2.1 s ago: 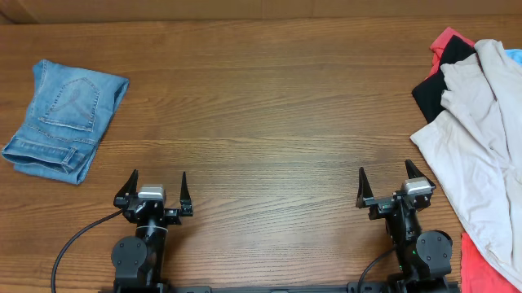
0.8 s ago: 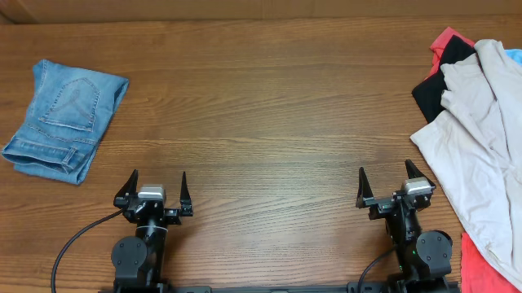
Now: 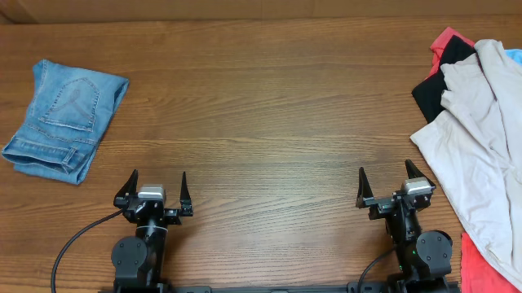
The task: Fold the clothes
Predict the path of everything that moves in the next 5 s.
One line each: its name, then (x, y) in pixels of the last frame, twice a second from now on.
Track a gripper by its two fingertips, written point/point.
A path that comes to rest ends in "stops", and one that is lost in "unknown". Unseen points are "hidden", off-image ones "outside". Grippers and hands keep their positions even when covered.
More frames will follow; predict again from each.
beige shorts: (484, 153) (484, 153) (484, 153) (484, 153) (484, 153) (484, 153) (484, 153) (485, 152) (485, 146) (471, 135) (438, 131)
robot's left gripper: (139, 170)/(184, 173) (139, 170)/(184, 173) (138, 172)/(182, 172) (108, 154)/(160, 150) (135, 141)/(181, 141) (144, 141)/(189, 144) stops
robot's right gripper: (361, 169)/(405, 162) (361, 169)/(405, 162) (360, 172)/(403, 164) (380, 163)/(427, 163) (373, 138)/(419, 135) (406, 136)/(446, 145) (403, 139)/(440, 149) (422, 141)/(423, 142) (460, 100)/(460, 100) (409, 62)/(409, 62) (313, 48)/(315, 48)

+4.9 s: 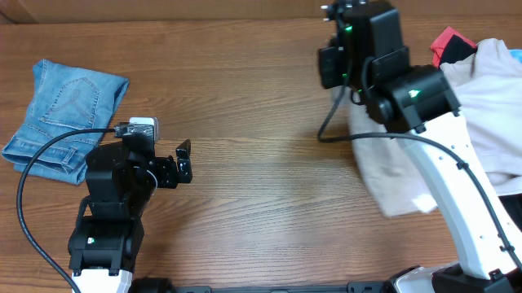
beige shorts: (444, 132) (421, 130) (413, 128) (413, 128) (413, 128) (413, 128) (412, 128) (394, 127) (365, 127) (359, 129) (360, 129)
robot's left gripper: (144, 140)/(189, 142) (143, 137)/(188, 140) (148, 134)/(192, 137) (210, 141)/(248, 152) (198, 142)/(237, 145) (185, 140)/(224, 139) (185, 141)/(224, 139) (172, 138)/(211, 133) (170, 139)/(209, 134) (195, 156)/(231, 153) (231, 173)/(262, 166)
robot's right gripper: (330, 48)/(331, 48) (288, 32)/(293, 30) (328, 35)/(376, 31) (400, 91)/(447, 107) (356, 155)/(395, 168) (344, 185)/(379, 199) (361, 195)/(365, 196) (329, 186)/(329, 186) (247, 158)/(281, 152) (308, 144)/(346, 148) (350, 131)/(388, 145)

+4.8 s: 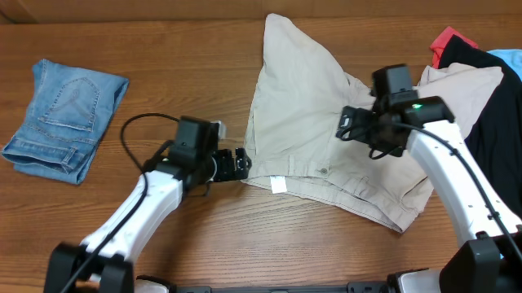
beige shorts: (359, 129) (361, 129) (312, 125) (281, 125) (249, 124) (229, 131) (225, 142) (225, 142) (226, 143) (233, 144) (242, 149)
robot's left gripper: (218, 168)/(251, 163) (254, 172)/(262, 169) (209, 130)/(210, 130) (145, 121)/(177, 100) (161, 194)/(193, 173) (178, 208)/(178, 208) (152, 219)/(156, 216) (150, 219)/(156, 214) (150, 219)/(157, 214) (149, 218)/(154, 215) (146, 216)/(150, 213)
robot's right gripper: (341, 130)/(378, 143) (350, 132)/(388, 146) (350, 133)/(388, 147) (351, 132)/(388, 146) (350, 133)/(388, 146) (351, 135)/(389, 147) (335, 143)/(372, 150) (311, 164)/(339, 163) (304, 171)/(321, 170) (343, 155)/(343, 155) (375, 164)/(376, 164)

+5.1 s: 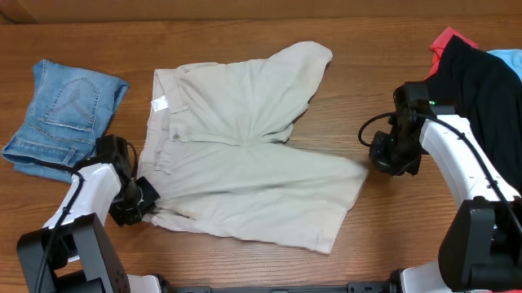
robot's left gripper: (143, 217)/(149, 213) (109, 193)/(141, 166) (136, 108)/(170, 93) (165, 126)/(195, 117) (165, 127)/(195, 118) stops
robot's right gripper: (375, 167)/(379, 169) (358, 120)/(379, 127) (331, 103)/(352, 107) (304, 98)/(324, 99) (304, 99)/(304, 99) (306, 70)/(306, 70) (278, 82)/(298, 76) (328, 91)/(347, 94) (297, 100)/(317, 101) (292, 89)/(311, 89) (299, 93)/(300, 93)

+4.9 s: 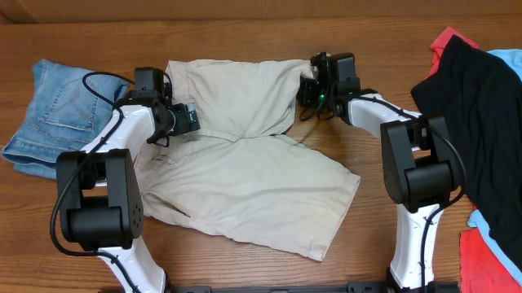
robot's left gripper: (165, 131)/(195, 121) (179, 127)/(180, 126) (180, 127)/(181, 126) (179, 127)/(181, 127) (177, 129)/(182, 128) stops
robot's right gripper: (298, 92)/(300, 92) (337, 106)/(337, 107) (354, 140)/(361, 142) (353, 126)/(368, 128) (349, 122)/(357, 124) (356, 78)/(356, 78) (357, 97)/(372, 100) (349, 100)/(364, 104) (357, 92)/(357, 92) (366, 94)/(380, 99) (350, 137)/(365, 142)

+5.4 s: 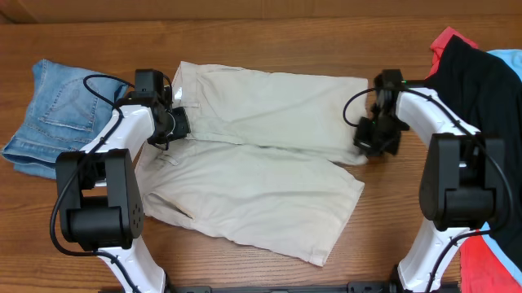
beige shorts: (251, 157) (257, 161) (263, 165) (263, 165) (263, 165) (242, 156) (228, 151) stops
robot's left gripper: (177, 133)/(183, 131) (178, 134)/(184, 132) (164, 129)/(183, 123) (179, 110)/(192, 108) (202, 116)/(217, 116) (164, 115)/(178, 109) (149, 124)/(174, 110) (130, 138)/(166, 120) (121, 165)/(161, 145) (133, 221)/(169, 196) (106, 242)/(132, 208)
robot's right gripper: (364, 155)/(364, 155) (387, 150)/(397, 155) (391, 115)/(404, 121) (357, 134)/(368, 138) (350, 146)/(361, 149) (350, 145)/(361, 148) (349, 147)/(363, 151) (342, 143)/(376, 156) (358, 145)/(397, 161) (332, 177)/(372, 193) (324, 192)/(363, 209)

